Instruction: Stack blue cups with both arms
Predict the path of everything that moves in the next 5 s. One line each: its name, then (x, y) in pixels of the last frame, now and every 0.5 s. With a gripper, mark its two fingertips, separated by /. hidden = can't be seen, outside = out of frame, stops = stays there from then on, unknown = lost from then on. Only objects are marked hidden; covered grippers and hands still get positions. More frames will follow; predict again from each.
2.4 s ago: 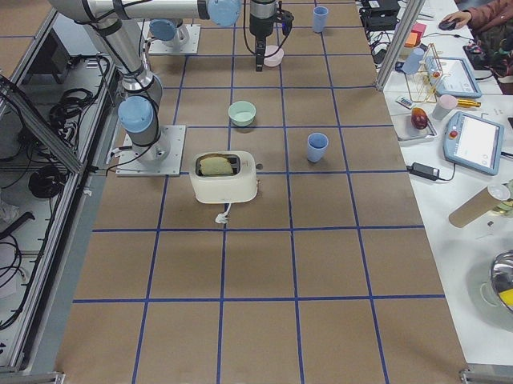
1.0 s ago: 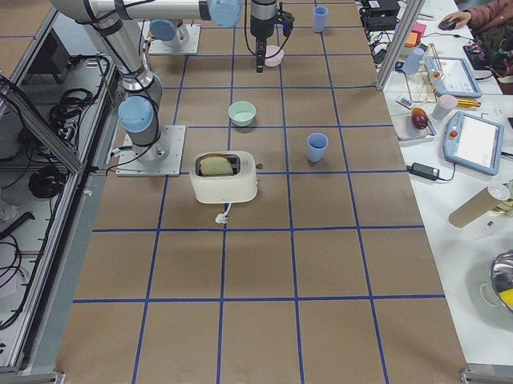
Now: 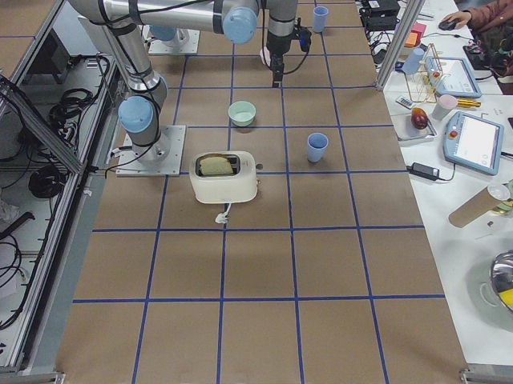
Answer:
blue cup: (317, 147) (317, 147) (317, 147) (317, 147) (317, 147) (317, 147) (311, 135) (301, 117) (295, 105) stops
robot's left gripper: outside outside outside (306, 3)/(306, 13) (319, 4)/(317, 14) (322, 9)/(320, 19) (320, 15)/(319, 19) (322, 14)/(322, 14) (319, 26)/(320, 27) (300, 61)/(300, 61) (285, 75)/(285, 76)
robot's right gripper: (273, 69)/(275, 86) (315, 98)/(322, 116) (332, 122)/(340, 141) (324, 133)/(331, 152) (317, 141)/(323, 158) (315, 146)/(319, 158) (318, 151)/(318, 152) (308, 128)/(308, 129) (297, 109)/(297, 110) stops

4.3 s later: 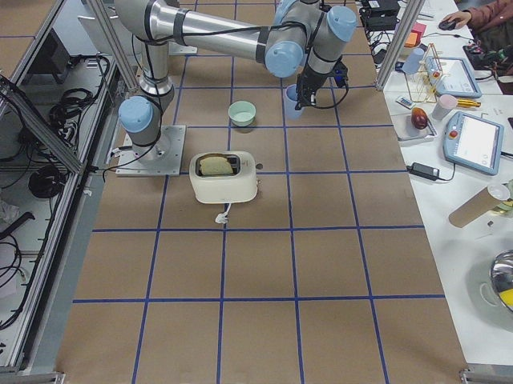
blue cup: (294, 102) (294, 103) (295, 103) (296, 93) (296, 71) (292, 58) (288, 52) (285, 56) (282, 60) (282, 63) (282, 66)
robot's left gripper: (309, 49)/(309, 50) (286, 74)/(287, 74) (288, 69)/(289, 75) (300, 24)/(305, 35) outside outside outside stops
robot's right gripper: (297, 107)/(297, 108) (298, 109)/(298, 110) (298, 110)/(298, 111) (299, 104)/(299, 105) (298, 72)/(298, 73) (288, 53)/(288, 53) (288, 56)/(288, 56) (287, 58)/(287, 59) (282, 60)/(282, 61) (282, 60)/(282, 63) (286, 51)/(285, 65)

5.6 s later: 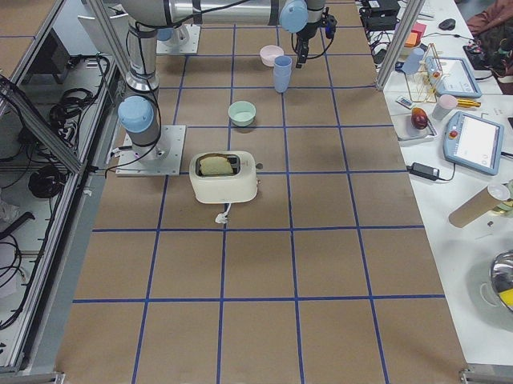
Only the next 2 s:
robot's right gripper: (297, 54)/(299, 70) (281, 57)/(282, 74) (270, 52)/(270, 69) (266, 49)/(267, 65) (264, 48)/(265, 64)

